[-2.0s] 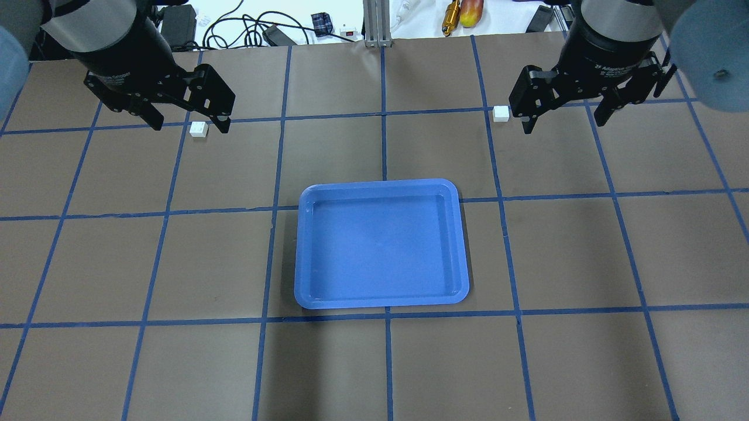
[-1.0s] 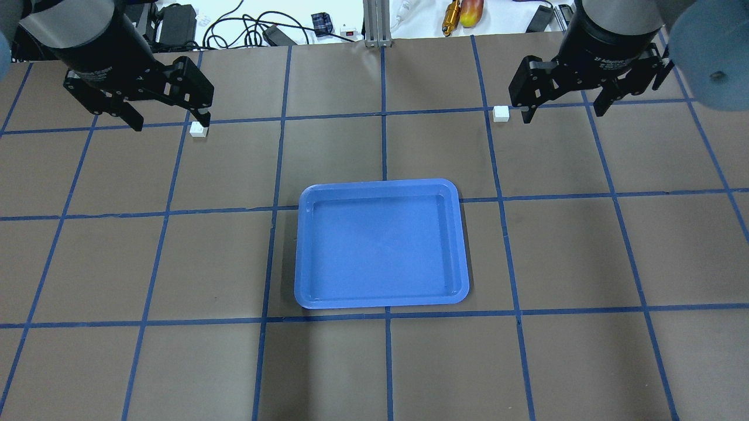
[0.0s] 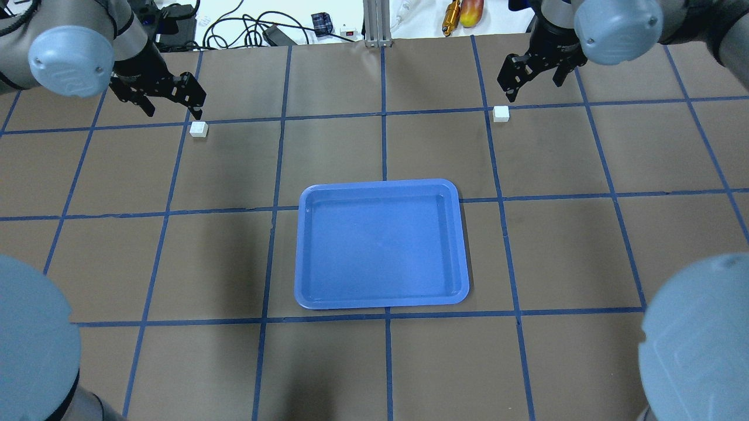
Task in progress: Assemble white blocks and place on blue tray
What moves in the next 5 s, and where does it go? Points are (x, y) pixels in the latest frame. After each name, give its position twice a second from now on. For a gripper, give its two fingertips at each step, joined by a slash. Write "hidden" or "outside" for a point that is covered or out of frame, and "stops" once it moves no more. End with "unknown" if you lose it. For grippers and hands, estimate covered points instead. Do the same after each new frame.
white block: (199, 130) (199, 130) (199, 130) (200, 129) (202, 126) (236, 145) (270, 164) (311, 188) (349, 213) (370, 238) (375, 249)
robot's left gripper: (156, 114)/(199, 117) (168, 112)/(205, 118) (176, 121)/(210, 127) (187, 128)/(212, 132) (198, 127)/(211, 128) (218, 133)/(232, 133) (263, 166)/(279, 165) (308, 192)/(325, 190) (346, 215)/(363, 213) (363, 239)/(379, 238) (372, 252)/(389, 251)
robot's right gripper: (511, 98)/(554, 84) (493, 92)/(522, 71) (503, 95)/(508, 66) (510, 99)/(507, 67) (507, 119)/(502, 88) (503, 132)/(497, 102) (507, 129)/(502, 100) (504, 129)/(500, 101) (499, 123)/(497, 107) (500, 106)/(498, 94) (482, 126)/(479, 112)

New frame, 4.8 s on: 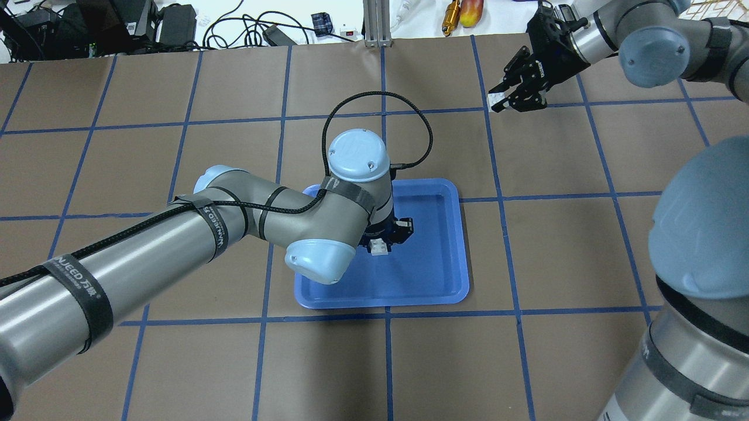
white block: (496, 101) (476, 144) (457, 188) (438, 227) (424, 232) (399, 238) (390, 242) (386, 244) (385, 245) stops
robot's left gripper: (371, 248)/(387, 247) (362, 254)/(395, 252) (357, 249)/(393, 246) (333, 237)/(367, 233) (334, 244)/(342, 243) (337, 248)/(341, 247) (345, 248)/(350, 248) stops
robot's right gripper: (493, 110)/(490, 97) (468, 167)/(464, 153) (448, 210)/(445, 194) (435, 236)/(433, 220) (410, 244)/(409, 228) (393, 248)/(392, 232) (385, 250)/(384, 235) (382, 252)/(383, 237) (380, 253)/(380, 238) (380, 256)/(380, 239) (381, 262)/(382, 233)

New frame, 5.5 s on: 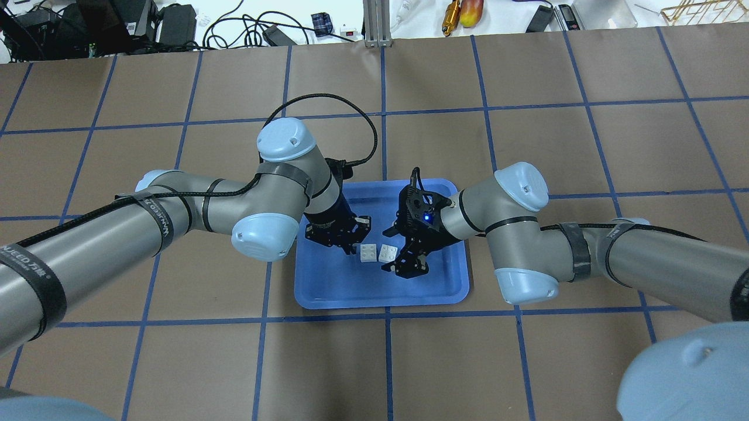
robot's left gripper: (350, 251)/(355, 250) (352, 252)/(356, 251) (352, 251)/(357, 251) (352, 251)/(357, 251) (356, 253)/(361, 252) (357, 253)/(362, 253) (357, 253)/(362, 252) (360, 253)/(365, 252) (363, 250)/(368, 249) (346, 211)/(353, 210) (288, 159)/(302, 158)
robot's right gripper: (384, 267)/(385, 236) (384, 272)/(386, 242) (384, 265)/(385, 244) (384, 262)/(385, 243) (384, 260)/(385, 243) (385, 259)/(386, 242) (387, 251)/(392, 212) (406, 228)/(415, 185) (449, 199)/(460, 151) (504, 170)/(532, 123) (521, 167)/(575, 135)

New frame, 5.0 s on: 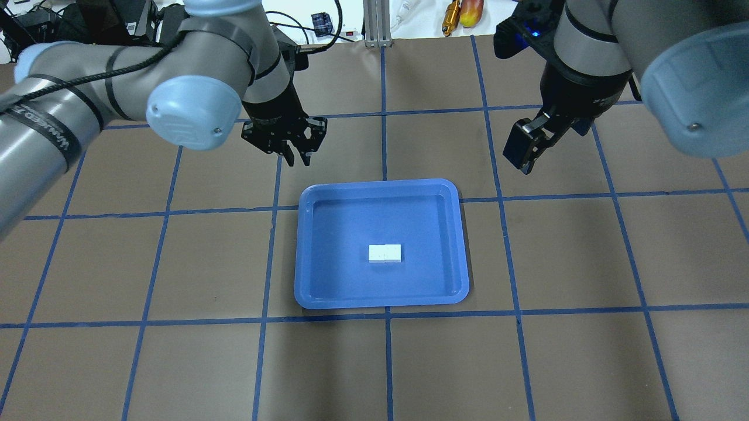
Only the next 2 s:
robot's left gripper: (293, 162)/(305, 162) (214, 136)/(250, 135) (137, 137)/(200, 133) (133, 138)/(197, 134) (139, 135)/(202, 132)
robot's right gripper: (522, 168)/(574, 134) (522, 150)/(586, 133) (542, 134)/(612, 125) (546, 120)/(618, 112) (542, 107)/(615, 106)

